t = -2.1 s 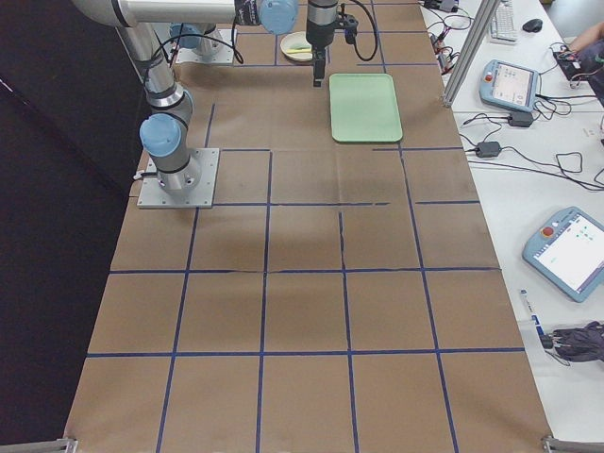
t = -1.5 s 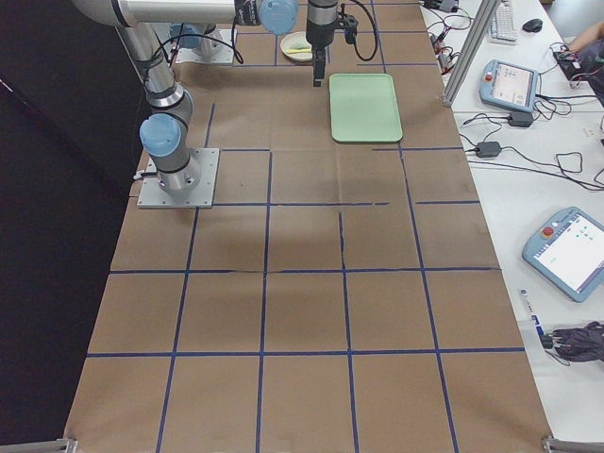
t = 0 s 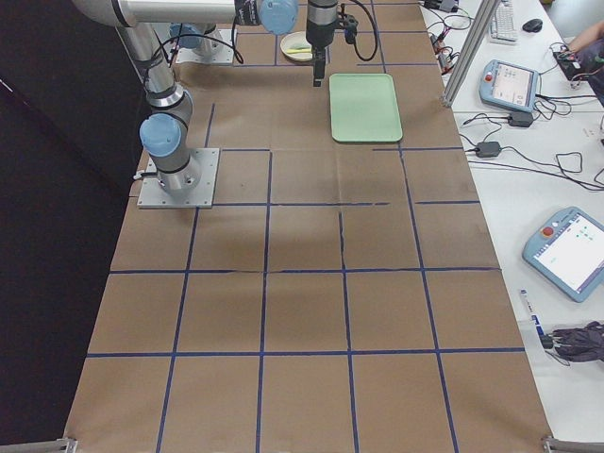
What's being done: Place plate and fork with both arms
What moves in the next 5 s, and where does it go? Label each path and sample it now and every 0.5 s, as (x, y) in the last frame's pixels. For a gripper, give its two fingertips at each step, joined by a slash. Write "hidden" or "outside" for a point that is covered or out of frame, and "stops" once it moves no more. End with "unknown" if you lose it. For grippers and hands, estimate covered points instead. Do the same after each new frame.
cream round plate: (301, 46) (301, 46) (301, 46) (301, 46) (301, 46) (301, 46) (301, 46) (301, 46) (301, 47) (309, 47) (322, 46)
yellow plastic fork: (302, 51) (302, 51) (302, 51) (302, 51) (302, 51) (302, 51) (302, 51) (302, 51) (302, 51) (310, 51) (323, 50)
pale green spoon: (303, 46) (303, 46) (303, 46) (303, 46) (303, 46) (303, 46) (303, 46) (303, 46) (303, 46) (311, 46) (324, 46)
robot's left gripper: outside (305, 2)/(304, 15) (304, 2)/(302, 12) (302, 14)/(301, 21) (302, 23)/(303, 28) (303, 28)/(303, 32) (302, 30)/(303, 33) (302, 31)/(303, 34) (303, 33)/(303, 34) (305, 32)/(305, 33) (316, 30)/(316, 30)

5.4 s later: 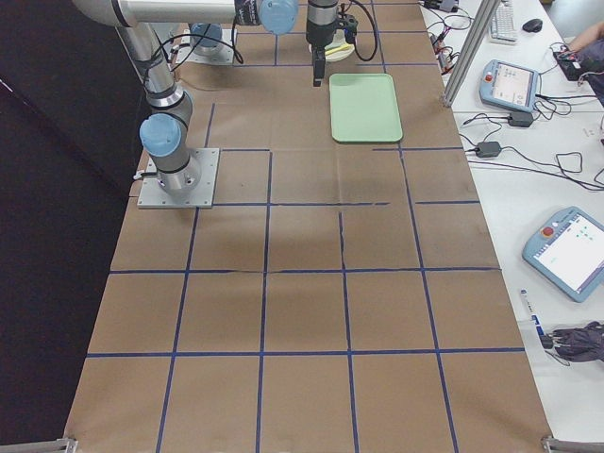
cream round plate: (333, 45) (347, 66) (360, 87) (367, 99) stops
yellow plastic fork: (334, 50) (348, 71) (361, 92) (367, 103) stops
pale green spoon: (335, 45) (348, 66) (361, 87) (367, 99) stops
robot's left gripper: (335, 32)/(335, 33) (359, 55)/(359, 55) (370, 79)/(370, 80) (367, 82)/(367, 82) (365, 83)/(365, 83) (365, 82)/(365, 83) (364, 72)/(363, 77) (350, 30)/(347, 39) outside outside outside
robot's right gripper: (316, 66)/(317, 85) (316, 66)/(317, 85) (316, 66)/(317, 85) (316, 66)/(317, 85) (316, 66)/(317, 85) (316, 66)/(317, 85) (316, 66)/(317, 85) (316, 67)/(317, 86) (317, 67)/(318, 86) (336, 66)/(339, 85) (362, 60)/(366, 76)

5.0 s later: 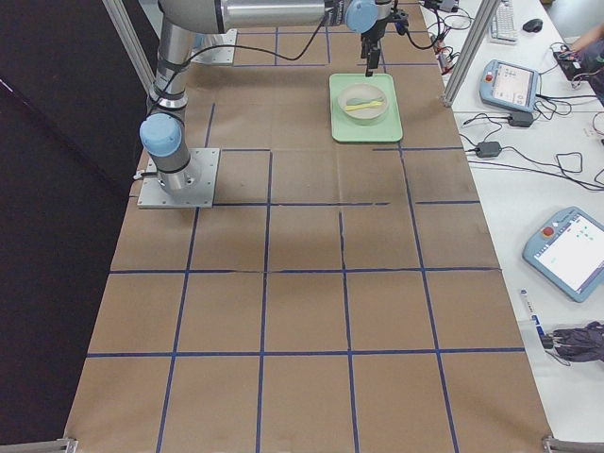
robot's right gripper: (363, 59)/(367, 76) (373, 68)/(377, 83) (373, 84)/(375, 99) (368, 95)/(369, 103) (360, 99)/(362, 107) (358, 101)/(360, 108) (357, 103)/(358, 110) stops

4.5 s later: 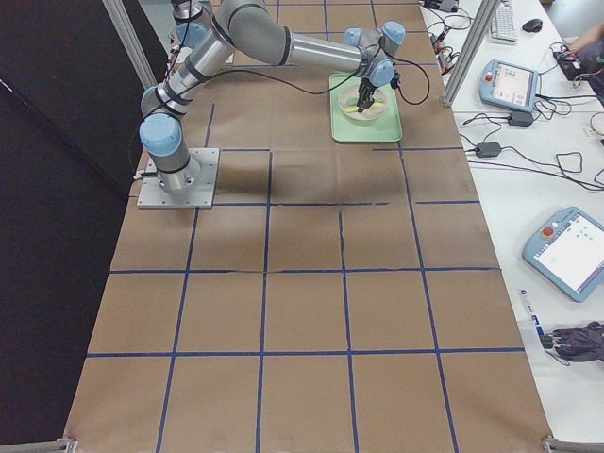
yellow plastic fork: (364, 108) (365, 106) (366, 105) (368, 99) (369, 101) (369, 108) (369, 115) (369, 123) (370, 131) (370, 136) (370, 136)
robot's right gripper: (358, 106)/(359, 111) (359, 107)/(359, 110) (360, 105)/(360, 107) (363, 99)/(363, 100) (365, 89)/(366, 91) (368, 103)/(368, 104) (364, 118)/(364, 120) (364, 129)/(364, 130) (364, 127)/(364, 131) (368, 112)/(369, 127) (365, 96)/(369, 114)

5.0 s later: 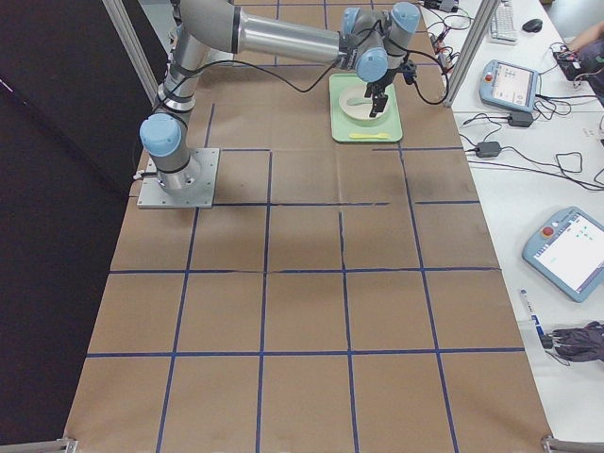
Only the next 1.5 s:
robot's right gripper: (365, 95)/(369, 114) (338, 82)/(341, 101) (321, 70)/(323, 89) (317, 71)/(319, 90)

